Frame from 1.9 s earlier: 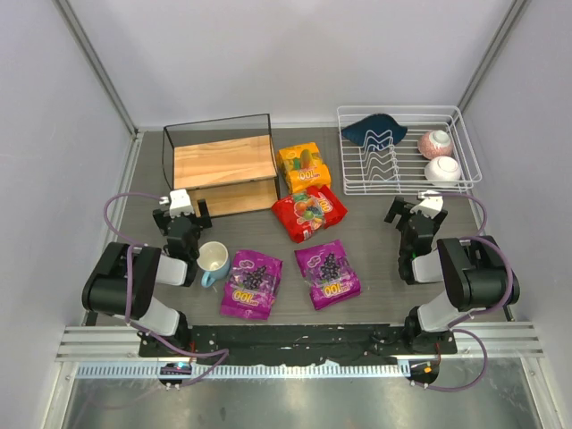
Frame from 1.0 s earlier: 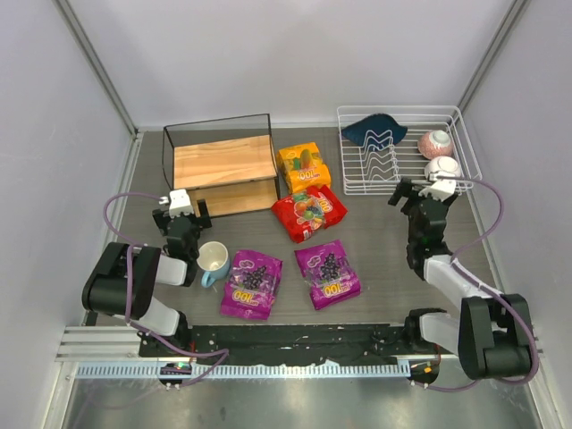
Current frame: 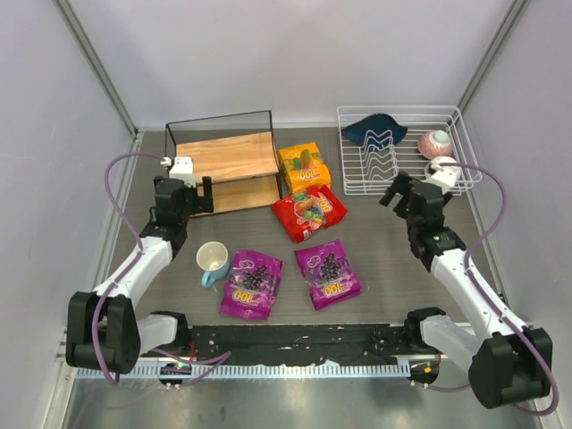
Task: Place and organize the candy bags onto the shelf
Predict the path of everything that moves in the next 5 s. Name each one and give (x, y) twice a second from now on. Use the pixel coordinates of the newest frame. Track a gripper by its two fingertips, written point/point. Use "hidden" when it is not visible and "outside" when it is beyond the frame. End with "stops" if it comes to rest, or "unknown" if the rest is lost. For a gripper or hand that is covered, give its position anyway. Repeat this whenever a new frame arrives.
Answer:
red candy bag: (308, 212) (308, 212) (308, 212) (307, 212) (304, 212) (313, 215) (315, 218) (309, 214) (288, 191) (260, 169) (228, 158)
robot's left gripper: (177, 193)/(208, 193) (197, 206)/(224, 216) (213, 216)/(236, 231) (216, 218)/(238, 233) (221, 222)/(241, 239) (225, 223)/(242, 241) (225, 224)/(242, 241) (223, 224)/(241, 241) (210, 206)/(233, 224) (171, 177)/(196, 183) (149, 178)/(173, 180)
robot's right gripper: (388, 190)/(417, 203) (324, 209)/(355, 210) (323, 206)/(353, 211) (315, 209)/(341, 220) (324, 213)/(324, 213) (335, 206)/(335, 206) (325, 206)/(325, 206) (313, 202)/(314, 202) (296, 174)/(296, 174) (259, 151)/(259, 151) (218, 138)/(218, 138)

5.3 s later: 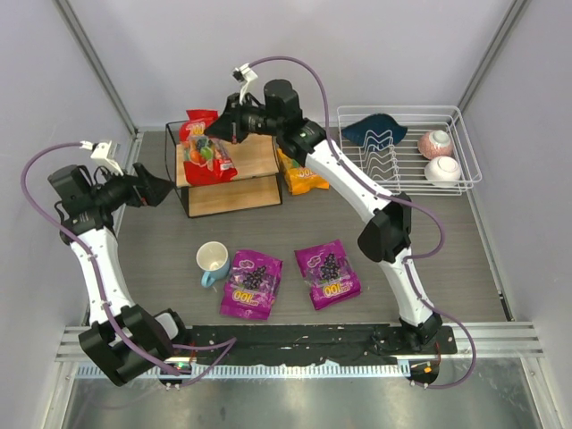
robot's left gripper: (150, 180)/(173, 182) (152, 182)/(175, 184) (153, 184)/(176, 187) (155, 185)/(177, 188) (157, 186)/(178, 189) (159, 188)/(179, 191) (159, 188)/(179, 192) (159, 190)/(180, 194) stops
robot's right gripper: (204, 133)/(204, 133) (196, 137)/(196, 137) (204, 137)/(214, 134) (209, 135)/(227, 130) (209, 146)/(228, 139) (215, 154)/(237, 148) (221, 155)/(227, 153) (217, 155)/(223, 154) (210, 157)/(222, 153) (211, 154)/(224, 151) (209, 152)/(219, 148)

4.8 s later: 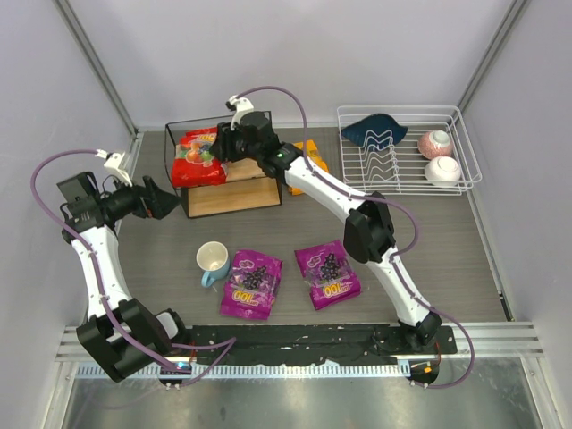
robot's right gripper: (210, 151)/(221, 147) (208, 152)/(217, 148) (209, 152)/(209, 152) (209, 155)/(209, 155) (209, 151)/(209, 151) (209, 147)/(209, 147) (202, 146)/(213, 142) (205, 146)/(221, 140) (215, 138)/(233, 131) (282, 184)/(304, 177) (317, 240)/(343, 238)

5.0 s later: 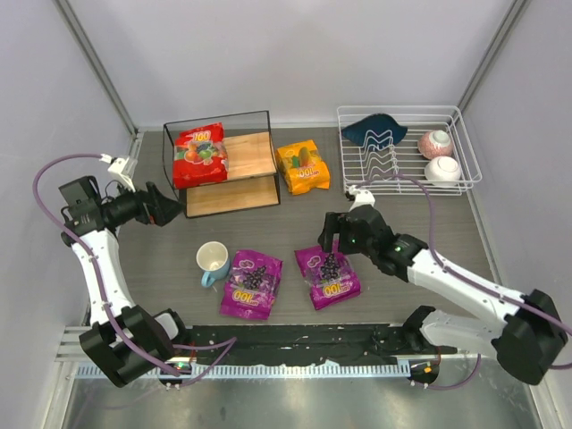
orange candy bag: (303, 167) (303, 167) (303, 167) (303, 167) (303, 167) (302, 175) (303, 189) (305, 196) (305, 195) (306, 200) (303, 224)
robot's left gripper: (165, 198)/(185, 204) (164, 197)/(184, 202) (162, 196)/(184, 202) (162, 197)/(183, 202) (162, 197)/(184, 203) (163, 198)/(184, 203) (164, 198)/(185, 203) (186, 202)/(206, 212) (188, 204)/(208, 217) stops
robot's right gripper: (319, 240)/(345, 238) (317, 199)/(343, 201) (297, 154)/(321, 154) (302, 156)/(325, 156) (301, 161)/(322, 162) (309, 164)/(309, 164) (312, 202)/(312, 202) (313, 217)/(331, 215) (303, 210)/(324, 214) (308, 208)/(309, 208) (314, 234)/(314, 234)

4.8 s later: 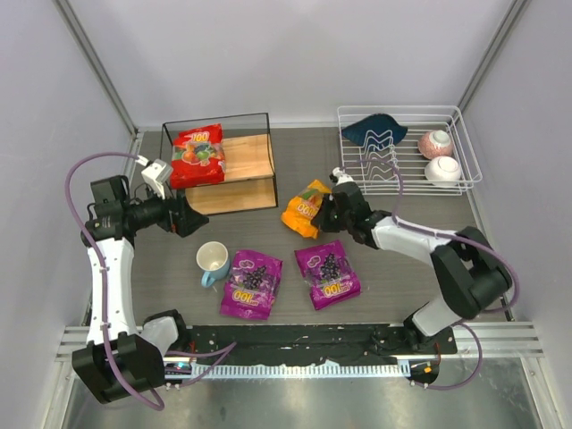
orange candy bag: (308, 209) (293, 253) (290, 270) (293, 263) (294, 264) (310, 259) (304, 257) stops
purple candy bag: (327, 273) (329, 276) (329, 276) (333, 273) (333, 273) (348, 272) stops
robot's left gripper: (187, 206)/(208, 217) (188, 207)/(208, 218) (189, 208)/(209, 220) (190, 209)/(209, 220) (190, 209)/(209, 220) (191, 211)/(210, 221) (194, 211)/(212, 223) (243, 217)/(251, 241) (269, 217)/(278, 238) (283, 224)/(291, 245) (291, 239)/(292, 244)
robot's right gripper: (313, 222)/(313, 222) (305, 260)/(305, 260) (298, 280)/(316, 270) (300, 246)/(326, 243) (297, 250)/(317, 249) (306, 244)/(307, 243) (277, 244)/(295, 230) (311, 223)/(334, 225) (321, 228)/(343, 233) (326, 231)/(348, 237) (333, 235)/(350, 240)

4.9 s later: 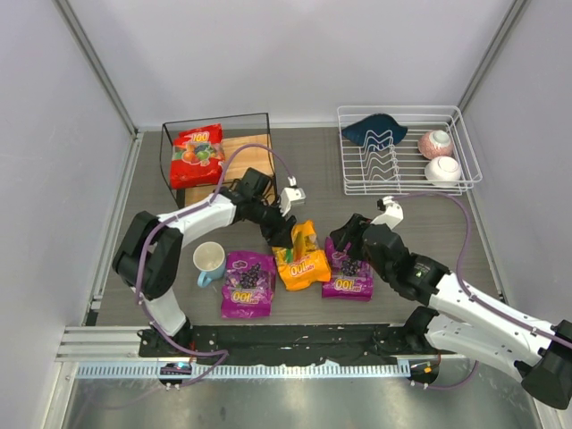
orange candy bag: (300, 256) (301, 251) (299, 225) (299, 220) (296, 226) (295, 226) (294, 226) (295, 230) (297, 234) stops
robot's left gripper: (289, 235)/(293, 246) (292, 242)/(292, 242) (294, 210)/(294, 210) (294, 202)/(294, 202) (296, 213)/(314, 224) (298, 212)/(308, 231) (298, 209)/(304, 230) (298, 215)/(308, 231) (304, 227)/(318, 236) (293, 215)/(300, 235) (294, 207)/(296, 227)
robot's right gripper: (332, 233)/(350, 239) (335, 234)/(352, 239) (333, 232)/(353, 239) (316, 231)/(334, 239) (322, 224)/(338, 231) (328, 230)/(343, 237) (329, 230)/(345, 237) (331, 232)/(347, 239) stops

